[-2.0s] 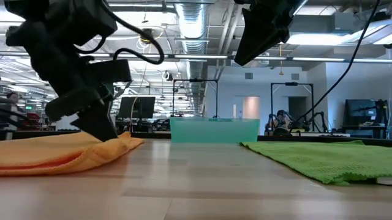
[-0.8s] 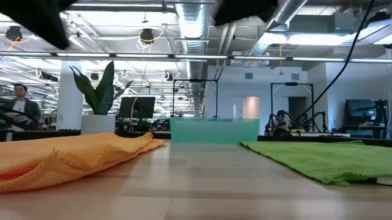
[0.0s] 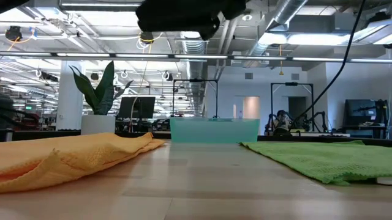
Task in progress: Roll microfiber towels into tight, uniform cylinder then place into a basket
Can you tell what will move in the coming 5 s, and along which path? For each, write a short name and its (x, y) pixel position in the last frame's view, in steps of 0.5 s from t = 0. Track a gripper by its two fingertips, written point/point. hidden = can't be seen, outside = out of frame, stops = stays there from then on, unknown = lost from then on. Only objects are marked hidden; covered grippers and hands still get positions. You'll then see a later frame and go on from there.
orange microfiber towel: (64, 156) (64, 156) (67, 156) (79, 155) (93, 154) (101, 153) (116, 144) (110, 95) (101, 70) (112, 101) (120, 118)
left gripper: outside outside outside outside (16, 175)/(36, 153) (29, 173)/(42, 155) (48, 134)/(55, 124) (10, 23)/(18, 17) outside (75, 62)/(79, 56) (84, 74)/(89, 69)
right gripper: (141, 29)/(137, 12) (102, 37)/(98, 17) (95, 88)/(92, 72) (153, 143)/(129, 131) (176, 163)/(154, 148) (176, 171)/(166, 155) (192, 169)/(189, 155) (214, 70)/(212, 60) outside (180, 71)/(178, 65) (180, 82)/(178, 76)

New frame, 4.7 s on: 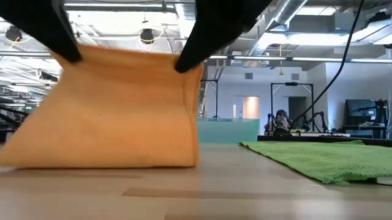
orange microfiber towel: (116, 113) (123, 122) (129, 131) (132, 134) (128, 136) (122, 143) (121, 145) (121, 145) (121, 145) (123, 145) (129, 146)
left gripper: (75, 62)/(79, 56) (91, 82)/(95, 77) (107, 101)/(111, 98) (91, 95)/(96, 92) (79, 66)/(84, 63) (82, 67)/(87, 64) (91, 83)/(96, 79) (87, 92)/(92, 88) (89, 110)/(94, 106) (92, 135)/(98, 131) (86, 120)/(92, 116)
right gripper: (180, 71)/(178, 65) (180, 90)/(178, 83) (180, 108)/(179, 102) (179, 110)/(177, 105) (173, 110)/(171, 105) (185, 103)/(183, 99) (226, 78)/(224, 74) (216, 61)/(214, 55) (192, 83)/(190, 76) (168, 140)/(164, 135) (178, 133)/(174, 129)

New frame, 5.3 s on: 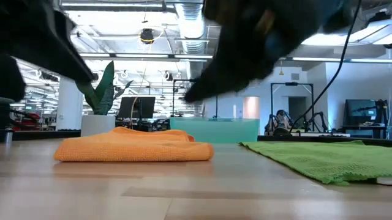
orange microfiber towel: (134, 146) (134, 146) (134, 146) (134, 146) (134, 146) (134, 146) (134, 145) (134, 145) (130, 148) (119, 152) (121, 147)
left gripper: (87, 83)/(93, 78) outside (58, 57)/(91, 54) (51, 99)/(86, 89) (58, 148)/(89, 130) (67, 163)/(92, 143) (74, 162)/(92, 144) (83, 160)/(91, 146) (67, 164)/(73, 151) (34, 168)/(44, 155) (56, 165)/(61, 153)
right gripper: (188, 102)/(184, 97) outside (208, 85)/(198, 75) (201, 117)/(191, 100) (200, 151)/(190, 130) (199, 161)/(190, 142) (193, 161)/(191, 144) (190, 159)/(194, 146) (203, 160)/(207, 147) (210, 144)/(218, 136) (202, 129)/(211, 126)

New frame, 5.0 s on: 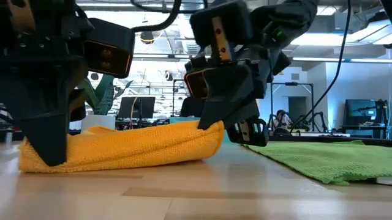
orange microfiber towel: (121, 147) (124, 147) (125, 124) (123, 139) (133, 143) (146, 137) (146, 138) (150, 143) (153, 147) stops
left gripper: (56, 165)/(61, 153) (74, 163)/(78, 153) (28, 103)/(38, 96) (44, 126)/(51, 118) (54, 139)/(60, 129) (18, 127)/(26, 115) (91, 77)/(97, 69) (100, 108)/(106, 102) (109, 139)/(116, 134) (113, 151)/(119, 147) (112, 151)/(119, 147)
right gripper: (202, 129)/(211, 126) (193, 132)/(204, 130) (216, 95)/(229, 97) (211, 126)/(225, 126) (208, 149)/(222, 147) (221, 153)/(233, 150) (220, 152)/(233, 150) (219, 151)/(235, 150) (217, 150)/(237, 150) (218, 145)/(235, 144) (221, 138)/(232, 135)

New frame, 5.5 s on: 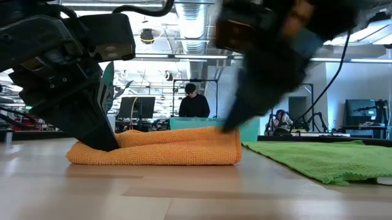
orange microfiber towel: (157, 147) (154, 147) (149, 148) (148, 146) (148, 143) (149, 147) (147, 147) stops
left gripper: (112, 151)/(118, 147) (112, 151)/(118, 147) (107, 148)/(113, 145) (113, 124)/(120, 120) (126, 102)/(133, 97) (120, 141)/(126, 138) (117, 143)/(123, 140) (115, 144)/(121, 141) stops
right gripper: (224, 131)/(228, 125) (208, 135)/(206, 129) (203, 143)/(200, 138) (205, 146)/(202, 142) (206, 146)/(202, 142) (207, 143)/(203, 138) (218, 130)/(213, 121) (228, 117)/(222, 104) (223, 132)/(216, 116) (217, 147)/(210, 128) (212, 162)/(204, 141)

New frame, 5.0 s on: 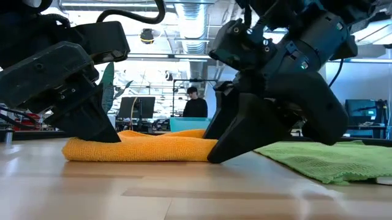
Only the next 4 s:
orange microfiber towel: (144, 147) (142, 147) (142, 145) (144, 145) (148, 145) (156, 146) (147, 151) (142, 147) (142, 150)
left gripper: (115, 144)/(121, 141) (115, 146)/(122, 142) (104, 134)/(115, 124) (96, 142)/(109, 129) (90, 155)/(103, 140) (96, 158)/(105, 144) (64, 155)/(73, 142) (61, 125)/(69, 116) (55, 130)/(64, 121)
right gripper: (212, 162)/(204, 141) (205, 156)/(208, 141) (202, 154)/(207, 141) (201, 154)/(207, 141) (201, 154)/(206, 141) (205, 155)/(211, 142) (234, 151)/(238, 139) (257, 147)/(261, 139) (241, 153)/(250, 145)

